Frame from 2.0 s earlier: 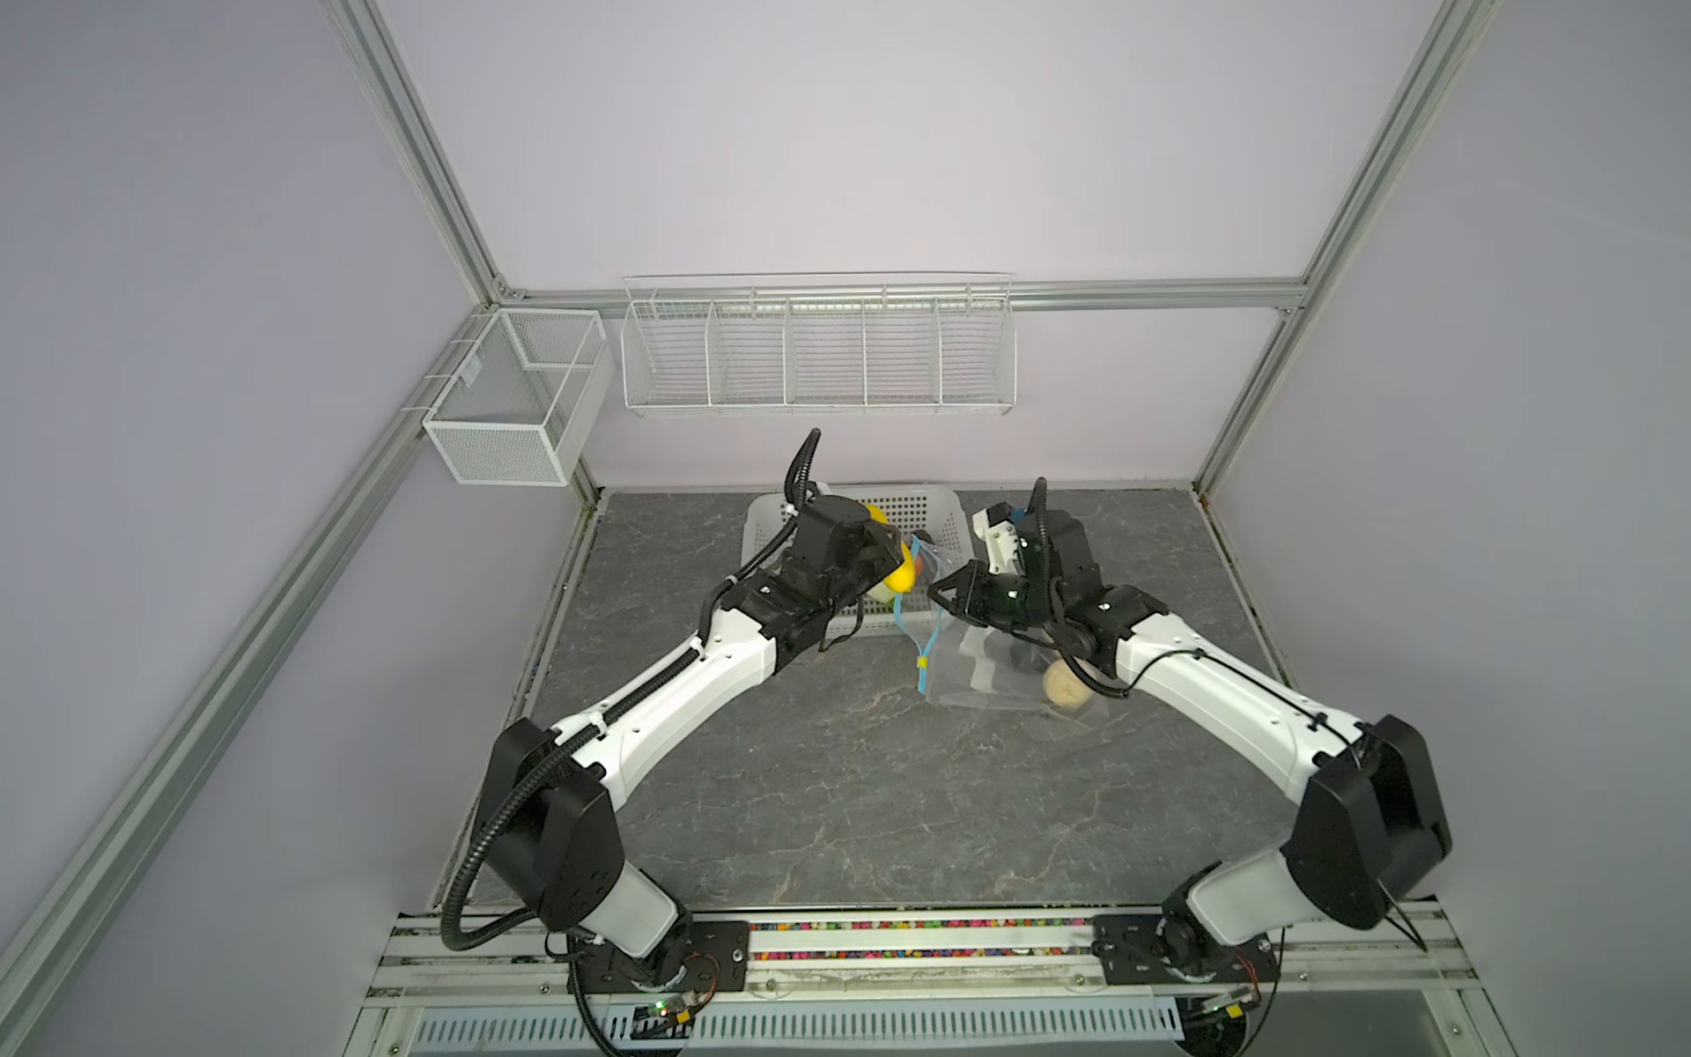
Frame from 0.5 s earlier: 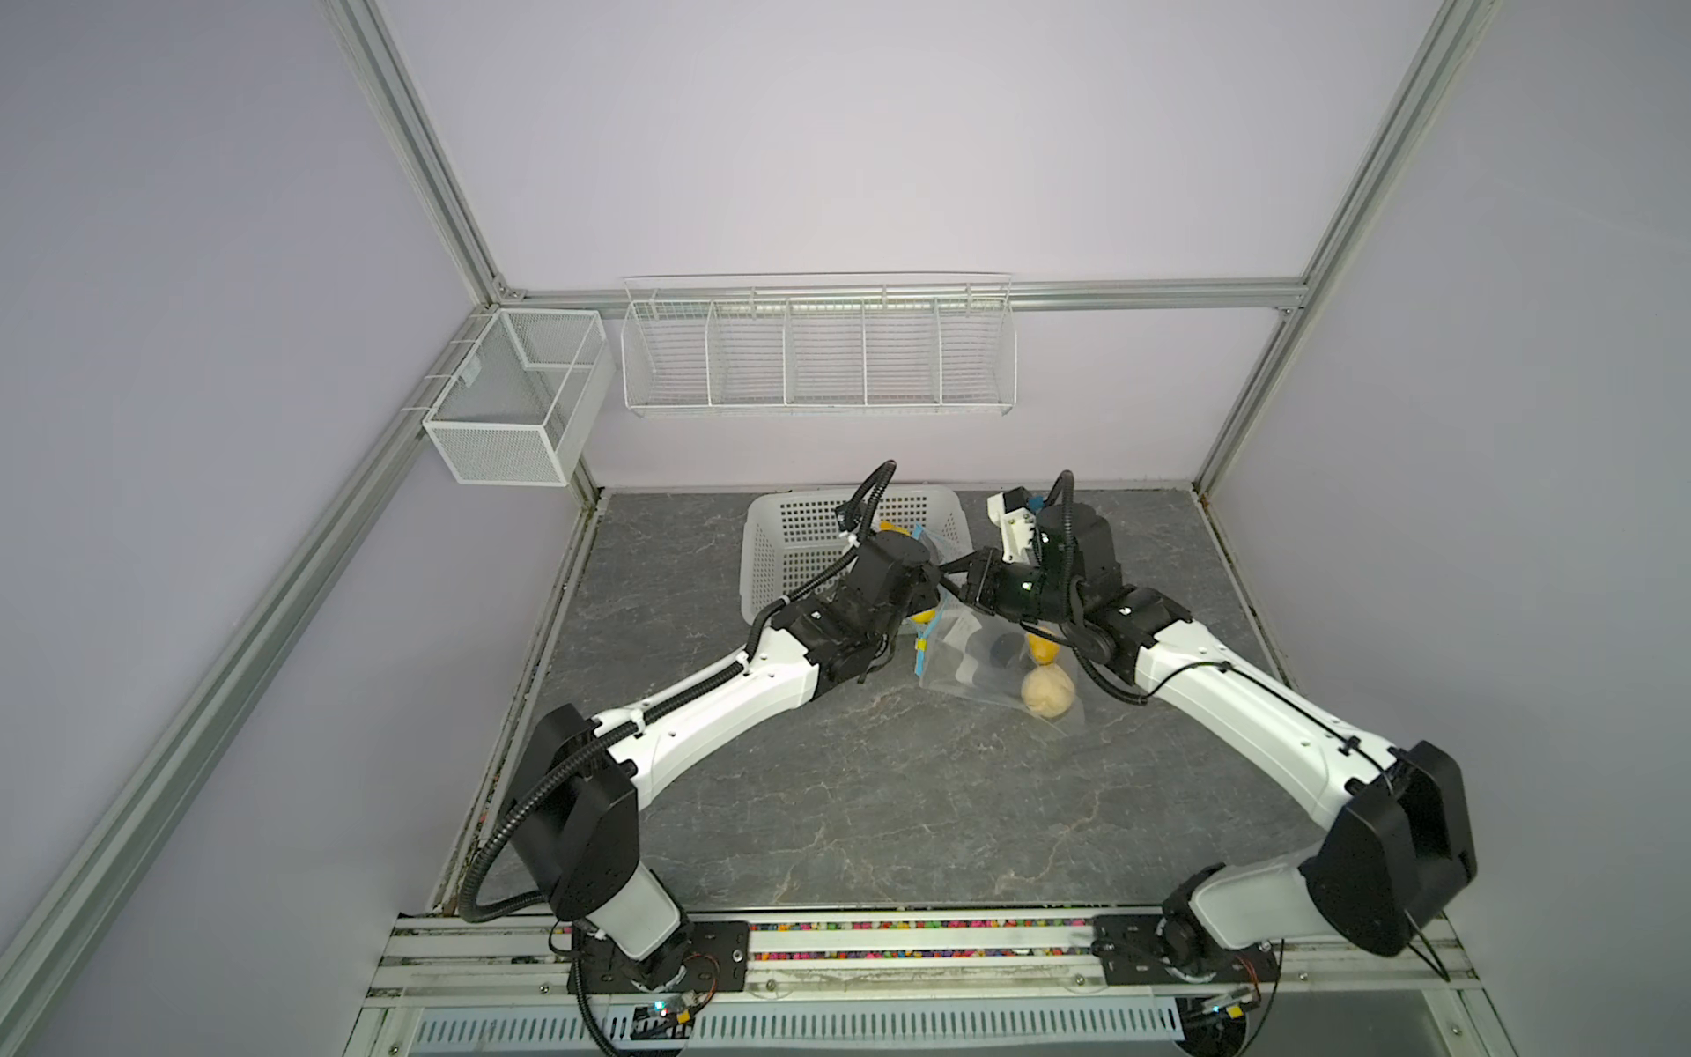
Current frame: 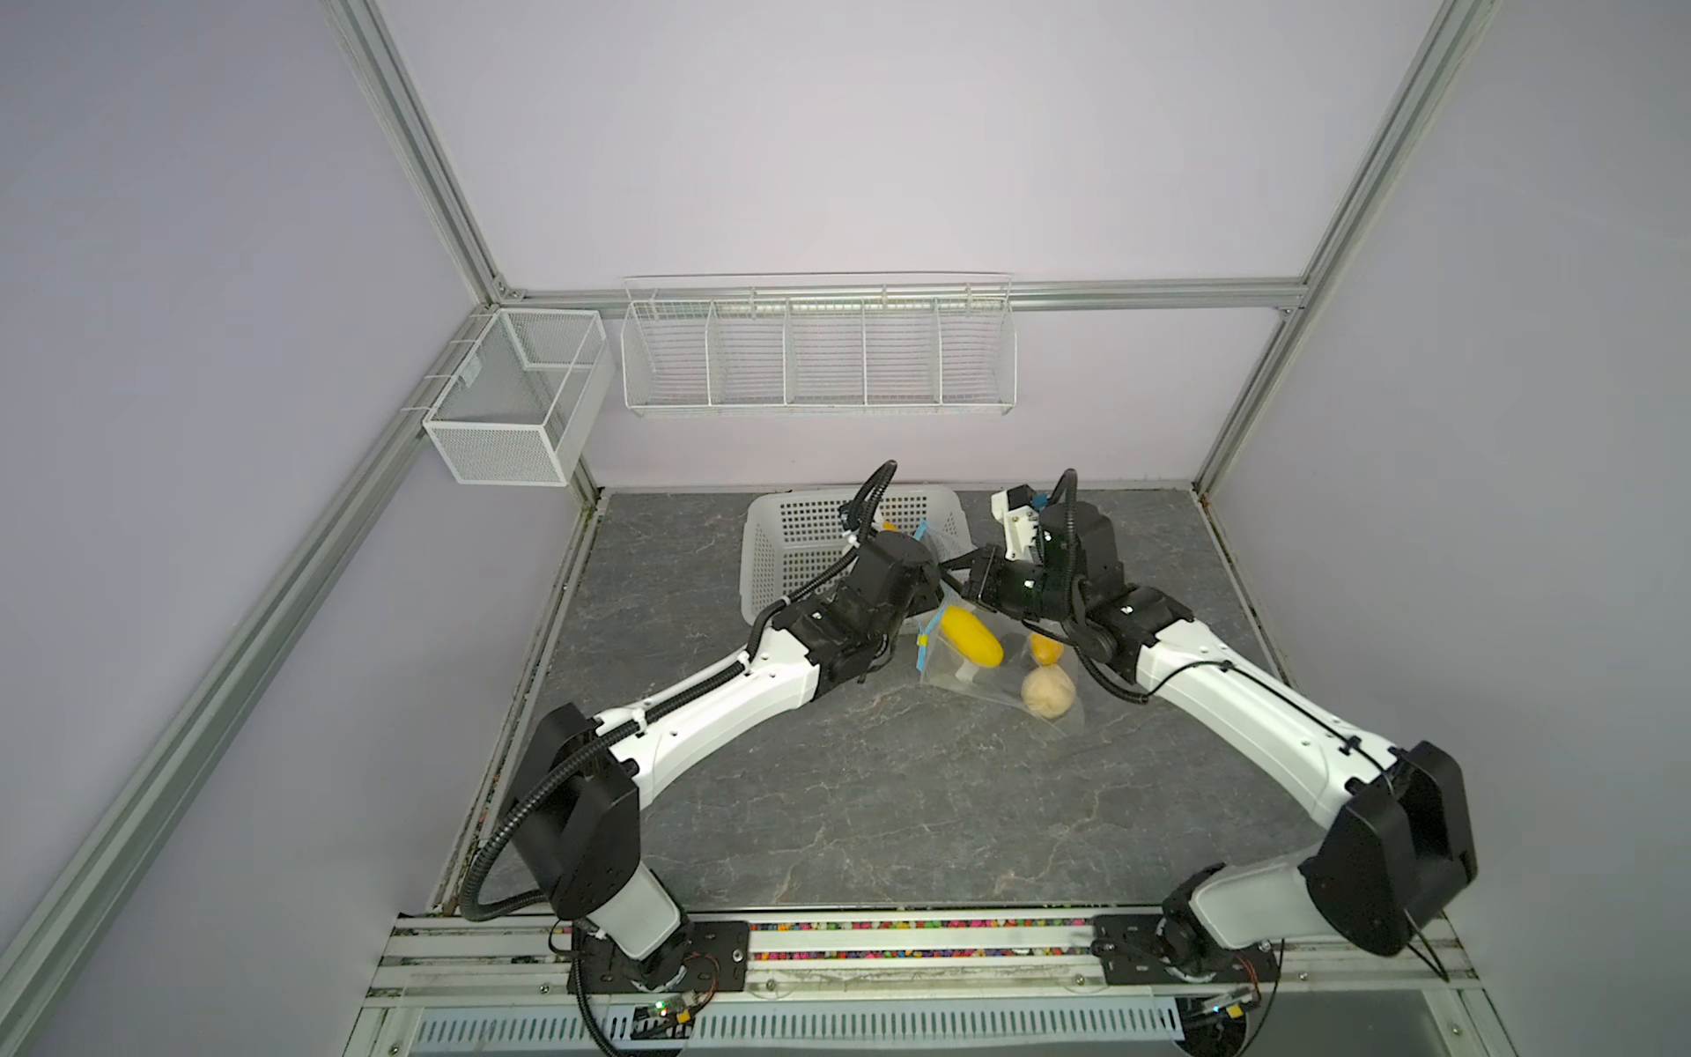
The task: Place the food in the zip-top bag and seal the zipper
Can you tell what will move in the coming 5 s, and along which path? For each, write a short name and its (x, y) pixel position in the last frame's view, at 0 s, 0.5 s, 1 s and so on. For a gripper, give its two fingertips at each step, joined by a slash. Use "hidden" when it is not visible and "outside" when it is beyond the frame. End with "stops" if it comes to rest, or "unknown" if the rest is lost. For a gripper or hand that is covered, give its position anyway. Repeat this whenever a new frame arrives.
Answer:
yellow corn cob: (970, 637) (991, 669) stops
left gripper: (943, 581)/(917, 613) (938, 573)/(914, 605) (890, 555)/(875, 584) (898, 555)/(869, 571) (895, 559)/(865, 576) (892, 563)/(861, 581) (892, 571)/(860, 589) (889, 578)/(857, 594) (878, 571)/(846, 587) stops
right gripper: (941, 565)/(943, 573) (941, 565)/(943, 573) (962, 584)/(964, 592) stops

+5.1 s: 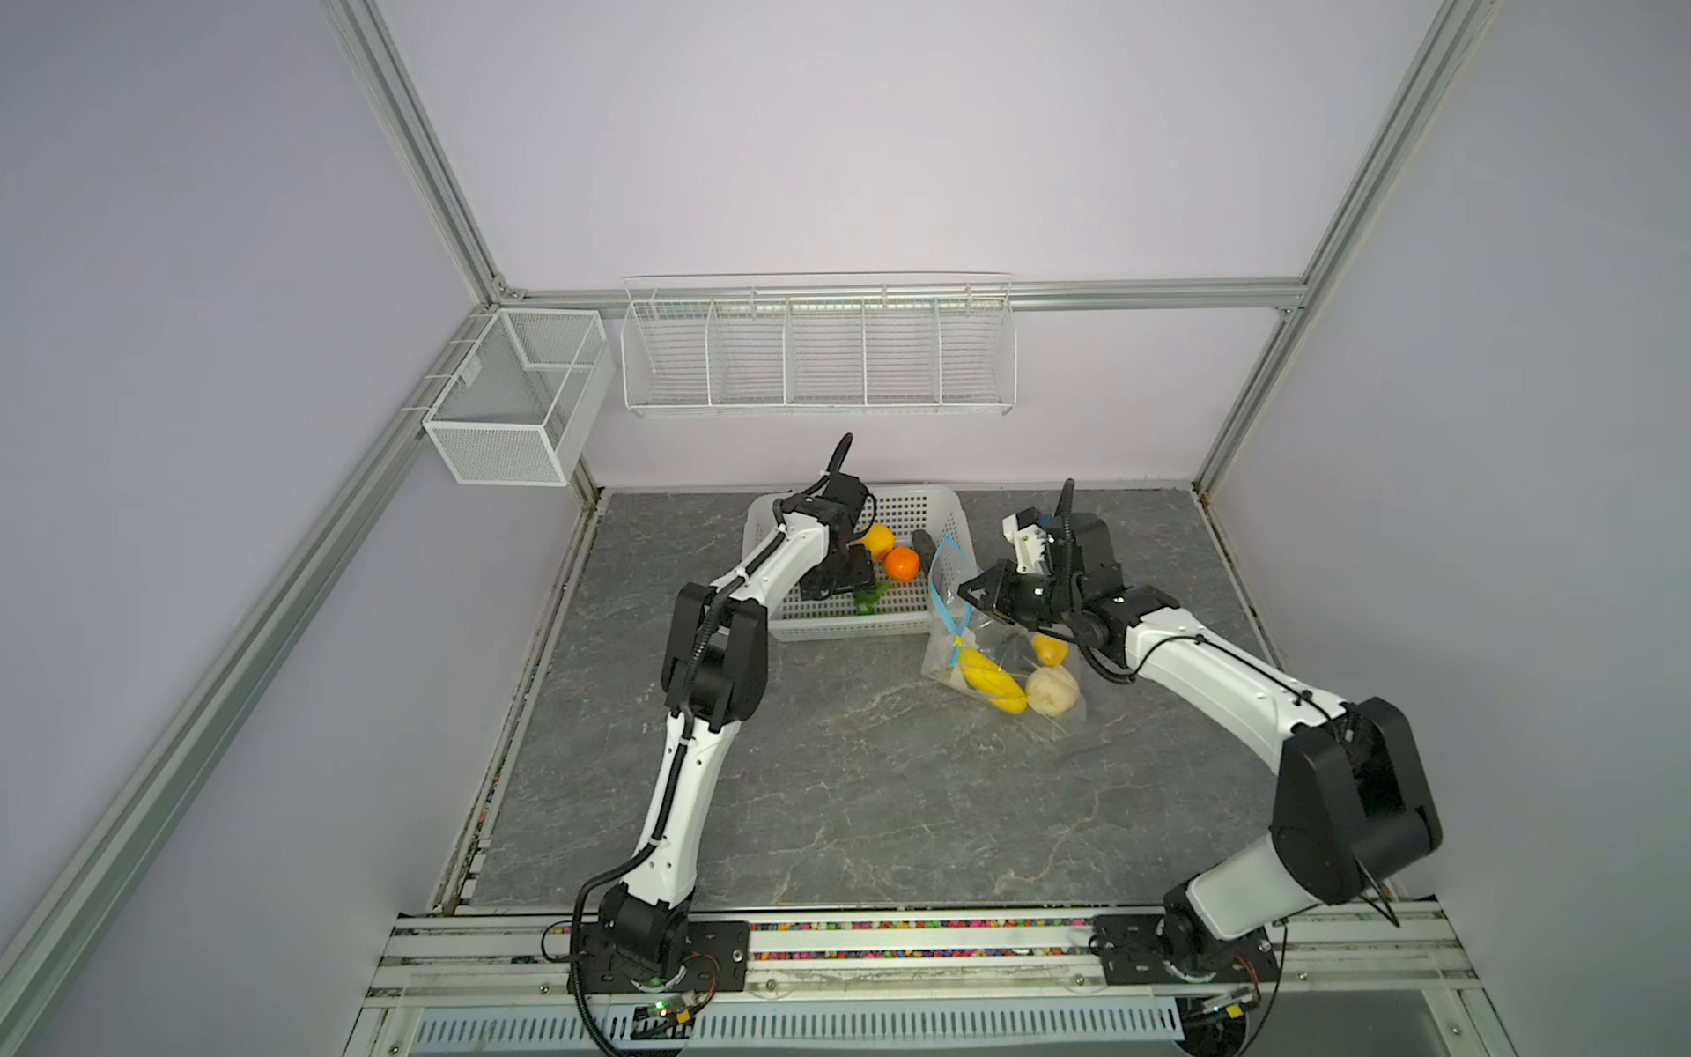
white radish with green leaves: (856, 584) (855, 581) (853, 575) (854, 554) (860, 539) (863, 562) (899, 591) (917, 601) (925, 610) (937, 627) (944, 638)
small golden-yellow food piece: (1049, 647) (1049, 647) (1049, 647) (1049, 647) (1045, 645) (1042, 645) (1039, 645) (1019, 649) (1008, 650) stops
left gripper: (869, 579)/(835, 589) (866, 575)/(839, 585) (861, 569)/(840, 577) (862, 543)/(843, 554) (865, 526)/(849, 545) (874, 556)/(858, 574) (918, 596)/(902, 610) (939, 611)/(923, 622) (941, 615)/(925, 628) (942, 610)/(918, 634) (935, 609)/(909, 636)

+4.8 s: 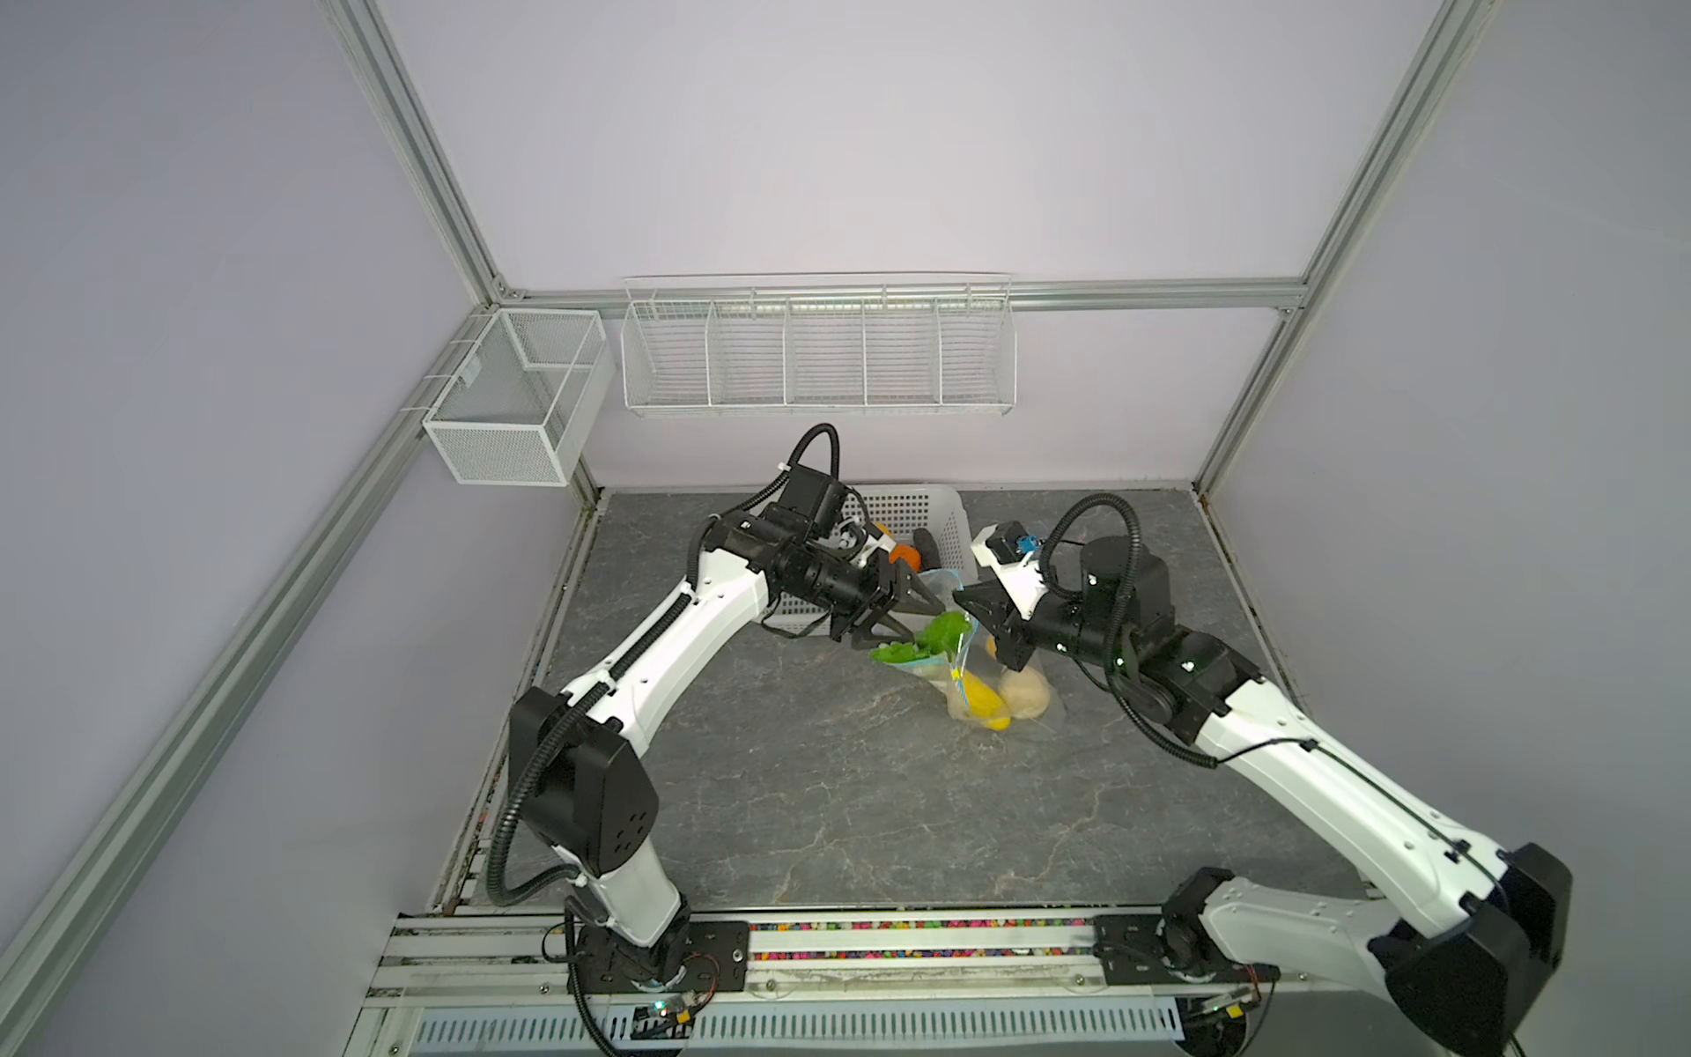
clear zip-top bag with blue zipper: (972, 655) (972, 655) (972, 655) (972, 655) (994, 642) (1016, 629) (1035, 647) (1039, 662) (1025, 661) stops
yellow corn cob: (978, 698) (978, 698) (979, 698) (980, 698) (989, 699) (997, 700) (1033, 711) (1055, 719) (1047, 719) stops
white radish with green leaves: (943, 637) (946, 639) (949, 642) (951, 645) (976, 648) (1002, 652) (1026, 662) stops
round beige potato: (1023, 690) (1023, 690) (1023, 690) (1023, 690) (1030, 691) (1037, 692) (1075, 701) (1100, 709) stops
small golden-yellow food piece: (1001, 650) (1001, 650) (1001, 650) (1001, 650) hidden hidden hidden hidden (1078, 655) stops
left gripper: (943, 608)/(914, 637) (925, 611)/(903, 634) (906, 615)/(891, 632) (888, 618)/(880, 629) (935, 598)/(928, 607) (981, 578)/(976, 586) (988, 602)/(983, 610) (960, 604)/(953, 616) (915, 558)/(901, 576) (899, 537)/(874, 551) (896, 542)/(859, 550)
right gripper: (956, 592)/(959, 600) (956, 592)/(959, 600) (956, 592)/(959, 600) (956, 592)/(959, 600) (1006, 570)/(1008, 578) (1055, 549)/(1058, 557) (1056, 570)/(1058, 578) (1032, 589)/(1035, 597) (998, 589)/(1001, 597) (983, 588)/(985, 596) (978, 584)/(980, 592)

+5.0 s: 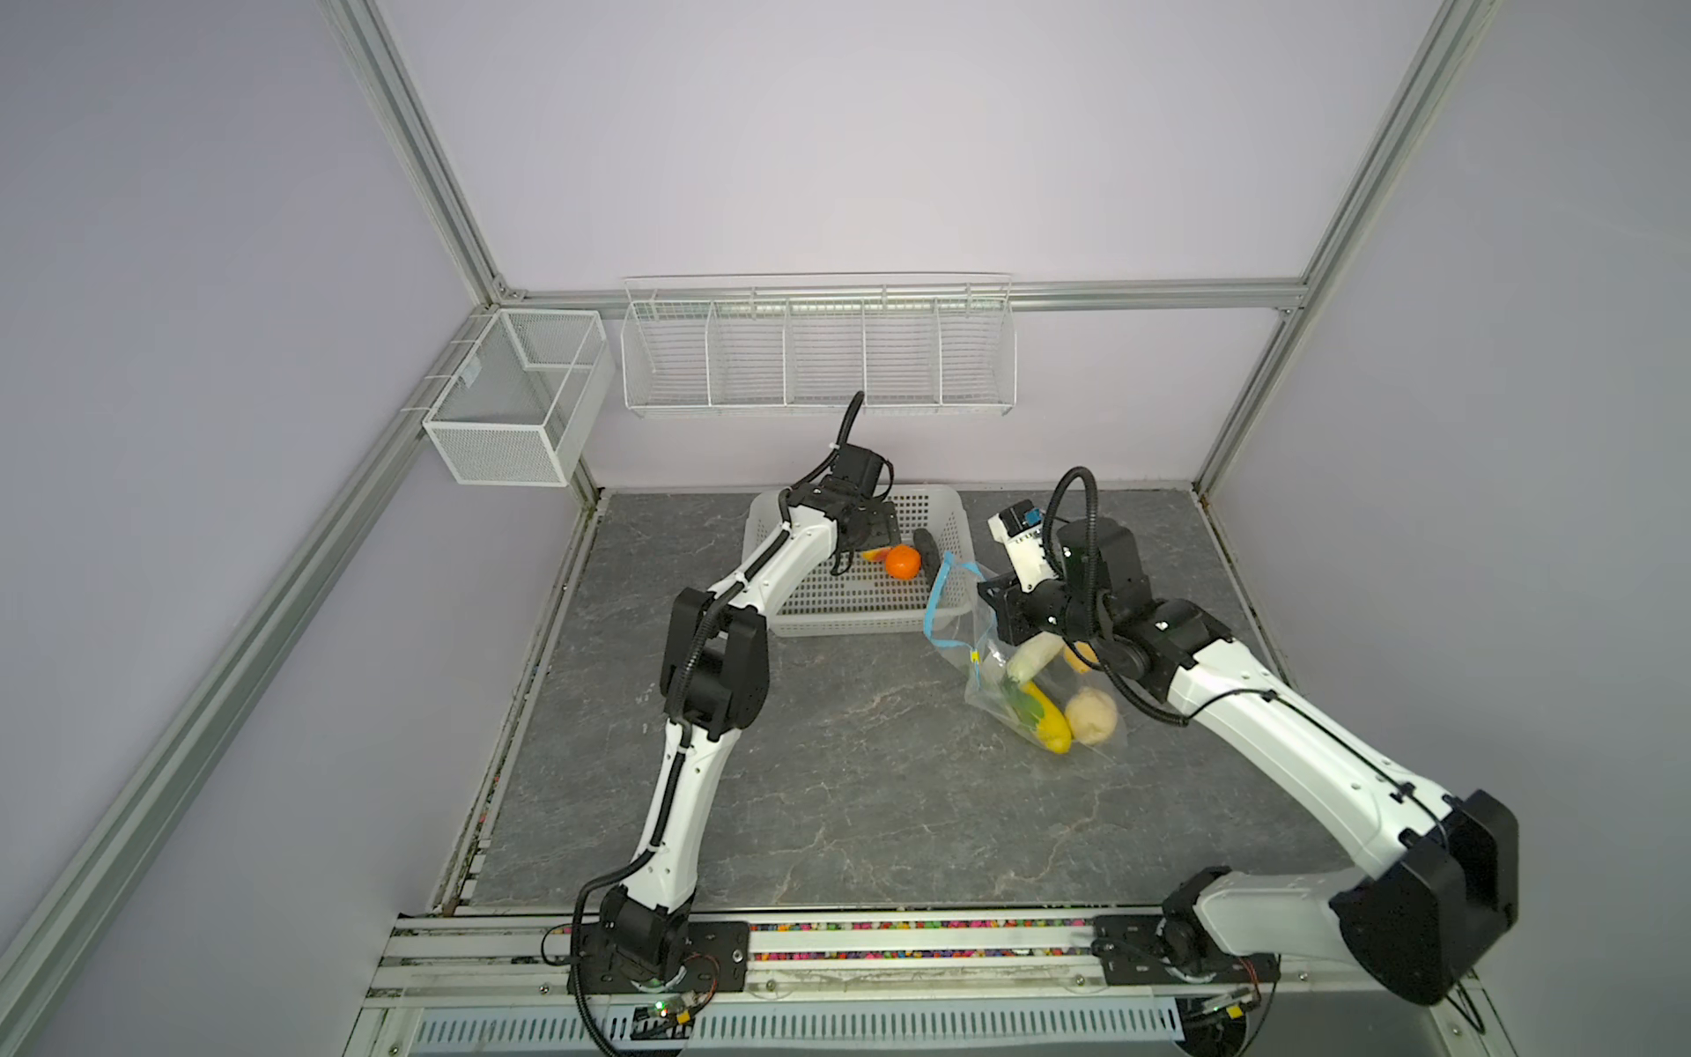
yellow-orange mango: (875, 544) hidden hidden hidden hidden hidden hidden hidden hidden (905, 585) (934, 589)
left gripper: (896, 542)/(859, 550) (896, 542)/(860, 550) (895, 542)/(861, 550) (892, 541)/(861, 549) (887, 537)/(860, 545) (882, 538)/(856, 546) (880, 541)/(853, 549) (881, 547)/(855, 556) (891, 561)/(874, 579) (918, 574)/(912, 599) (956, 581)/(948, 600)

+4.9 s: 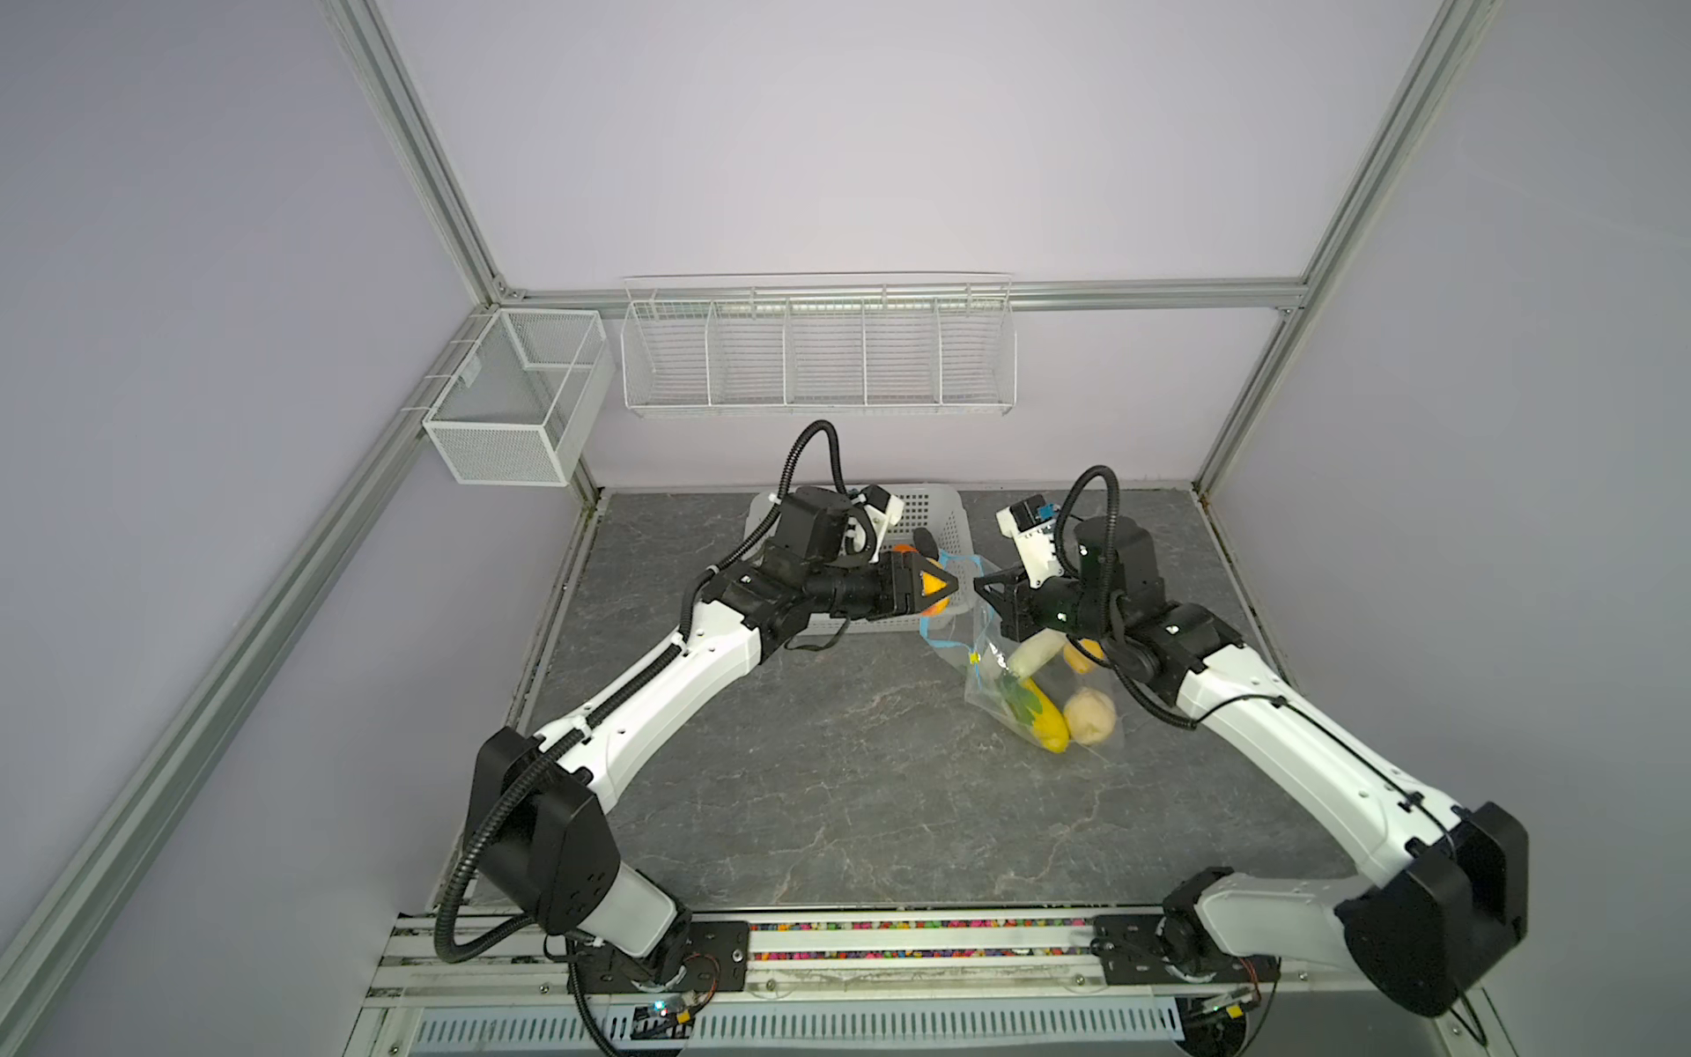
yellow-orange mango: (933, 587) (941, 601) (950, 615) (963, 629) (978, 642) (994, 655) (1007, 666) (1015, 675) (1037, 691) (1062, 706) (1062, 707)
left gripper: (954, 579)/(946, 597) (963, 592)/(954, 609) (973, 605)/(963, 621) (974, 607)/(960, 630) (972, 605)/(954, 637) (971, 595)/(957, 620) (950, 567)/(940, 589) (919, 535)/(904, 553) (920, 543)/(891, 551) (923, 554)/(888, 559) (924, 560)/(888, 564)

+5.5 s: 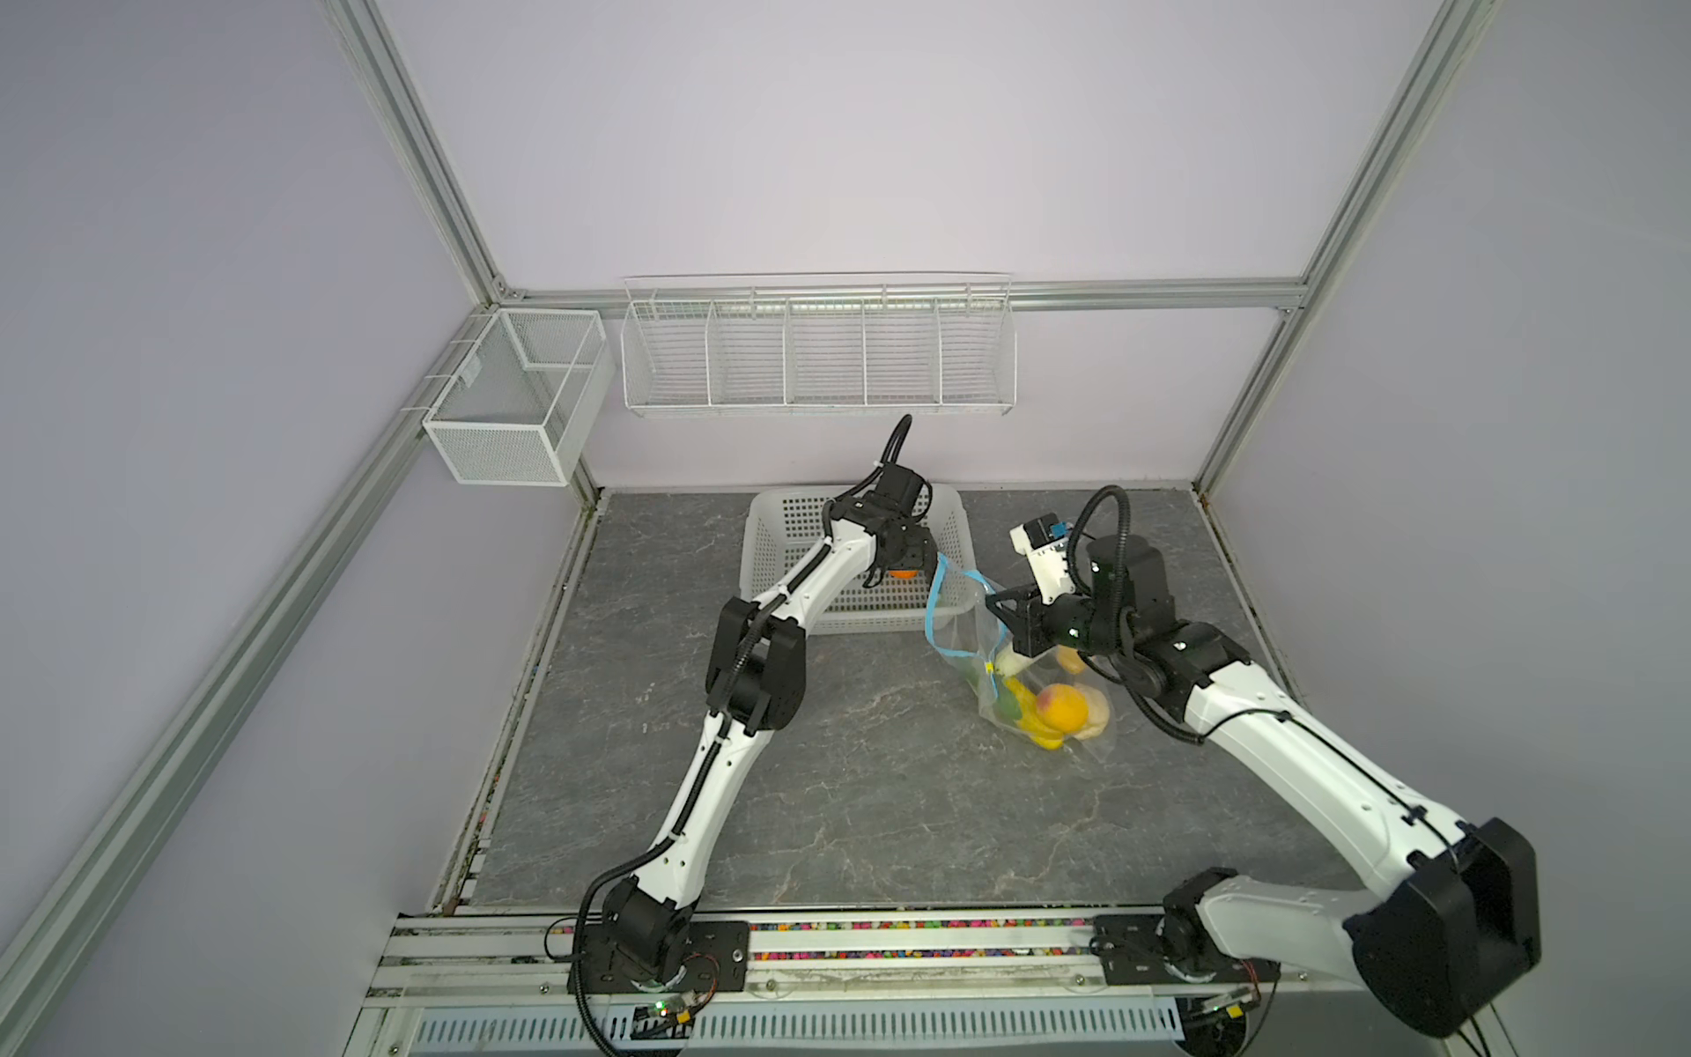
round orange fruit: (904, 565) (899, 567) (891, 573) (886, 576) (885, 576) (884, 576) (883, 576) (882, 576) (878, 574) (872, 579) hidden
left gripper: (925, 565)/(888, 568) (920, 565)/(883, 570) (912, 569)/(875, 572) (907, 574)/(870, 575) (906, 573)/(869, 574) (904, 572)/(869, 574) (901, 574)/(868, 575) (898, 576)/(866, 576) (895, 574)/(863, 574) (891, 579)/(861, 581) (910, 577)/(892, 592)

